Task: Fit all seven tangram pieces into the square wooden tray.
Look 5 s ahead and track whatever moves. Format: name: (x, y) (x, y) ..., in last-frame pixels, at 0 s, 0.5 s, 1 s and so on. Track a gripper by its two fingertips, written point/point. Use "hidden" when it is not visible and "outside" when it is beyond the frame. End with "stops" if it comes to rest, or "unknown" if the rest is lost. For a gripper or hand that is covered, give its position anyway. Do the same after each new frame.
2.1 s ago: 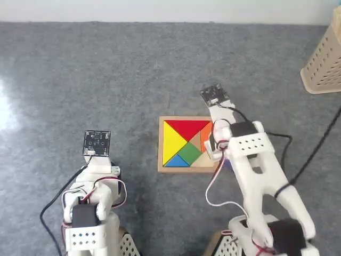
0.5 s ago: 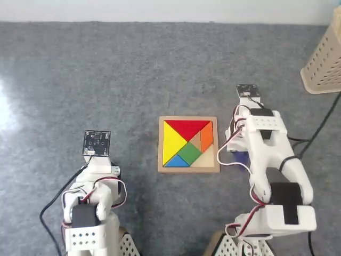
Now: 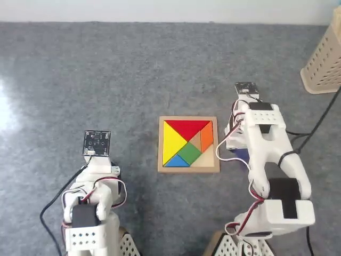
purple triangle tangram piece: (246, 156) (246, 156) (246, 155) (247, 153) (250, 153) (242, 145) (205, 156) (204, 156) (204, 156) (204, 156) (208, 156)
right gripper: (233, 147)/(250, 146) (232, 148)/(253, 147) (234, 150)/(255, 149) (236, 152)/(257, 151) (240, 153)/(258, 152) (233, 145)/(250, 144) (196, 154)/(213, 154) (196, 155)/(212, 153) (196, 157)/(212, 152) (196, 159)/(211, 151) (202, 156)/(216, 151)

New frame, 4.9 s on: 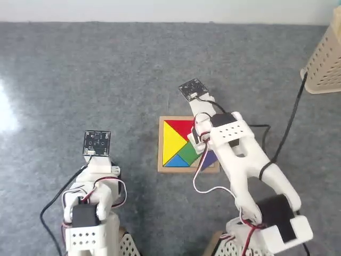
right gripper: (201, 156)/(216, 150) (203, 158)/(217, 152) (203, 159)/(217, 153) (204, 157)/(217, 151) (205, 156)/(218, 150) (207, 155)/(219, 150) (207, 159)/(218, 154) (207, 159)/(217, 154) (217, 154)/(225, 151) (218, 145)/(224, 143) (219, 144)/(224, 142)

